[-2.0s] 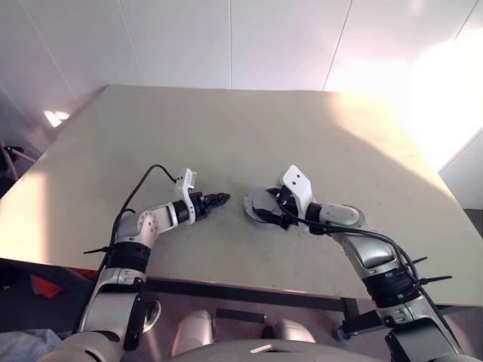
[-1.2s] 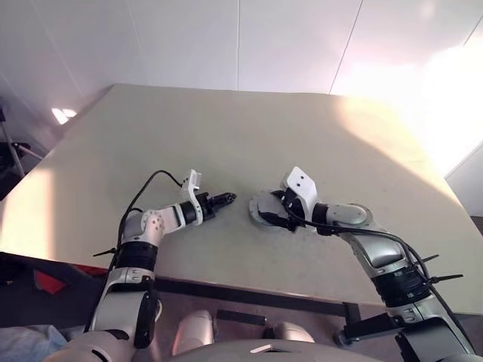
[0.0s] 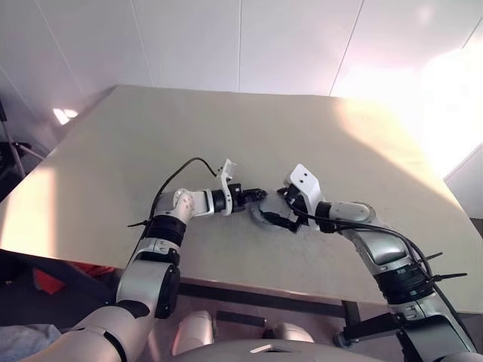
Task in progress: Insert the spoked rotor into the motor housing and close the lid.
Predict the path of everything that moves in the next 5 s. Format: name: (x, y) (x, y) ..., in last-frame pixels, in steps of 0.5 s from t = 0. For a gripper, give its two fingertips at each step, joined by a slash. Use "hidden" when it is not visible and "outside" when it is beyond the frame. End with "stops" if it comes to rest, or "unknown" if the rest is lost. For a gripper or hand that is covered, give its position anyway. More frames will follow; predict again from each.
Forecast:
left gripper: (267, 193)/(262, 198) (262, 193)/(258, 198) (261, 193)/(256, 197) (259, 192)/(254, 197) (263, 194)/(258, 199) (259, 195)/(255, 200) (262, 195)/(257, 200) (266, 195)/(261, 201) (266, 196)/(261, 201) (265, 195)/(259, 200) (257, 190)/(253, 196)
right gripper: (260, 212)/(276, 191) (269, 207)/(284, 185) (278, 201)/(294, 180) (282, 201)/(299, 183) (283, 199)/(301, 182) (284, 197)/(303, 182) (285, 195)/(305, 181) (288, 189)/(308, 180) (291, 196)/(298, 196) (283, 206)/(287, 209) (268, 203)/(274, 212)

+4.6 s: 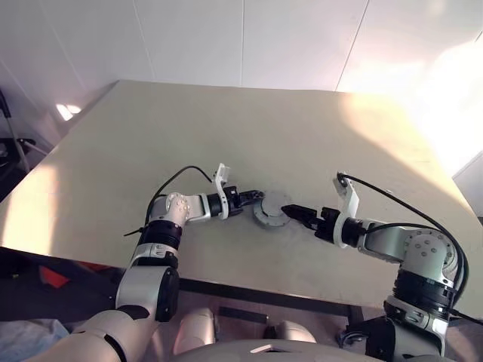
round grey motor lid: (273, 207) (267, 206) (265, 199) (269, 187) (266, 168) (255, 155) (246, 145) (247, 146) (236, 163) (180, 161) (181, 160)
round grey motor housing: (273, 211) (267, 210) (265, 204) (269, 192) (266, 175) (255, 162) (246, 152) (247, 152) (236, 167) (180, 164) (181, 164)
left gripper: (264, 195)/(259, 200) (256, 189)/(251, 194) (246, 183)/(242, 188) (231, 173)/(228, 179) (231, 159)/(230, 171) (236, 147)/(238, 166) (241, 136)/(246, 162) (244, 140)/(245, 159) (235, 157)/(234, 172) (178, 154)/(182, 168) (154, 141)/(157, 150)
right gripper: (281, 208)/(285, 212) (265, 202)/(272, 212) (263, 195)/(268, 207) (269, 180)/(272, 193) (267, 162)/(269, 176) (256, 148)/(259, 163) (248, 138)/(251, 153) (248, 140)/(251, 155) (266, 127)/(269, 134) (263, 135)/(266, 140) (260, 143)/(262, 149)

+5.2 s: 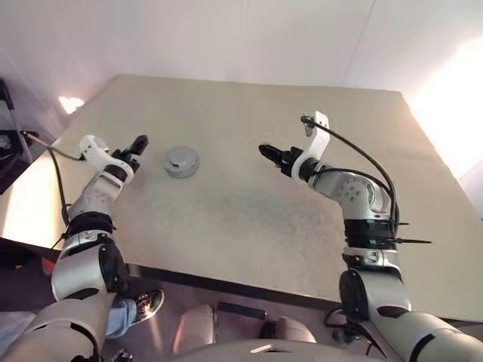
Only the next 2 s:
left gripper: (145, 136)/(146, 143) (190, 161)/(209, 170) (203, 162)/(223, 174) stops
right gripper: (259, 146)/(261, 152) (298, 169)/(318, 156) (310, 176)/(329, 162) stops

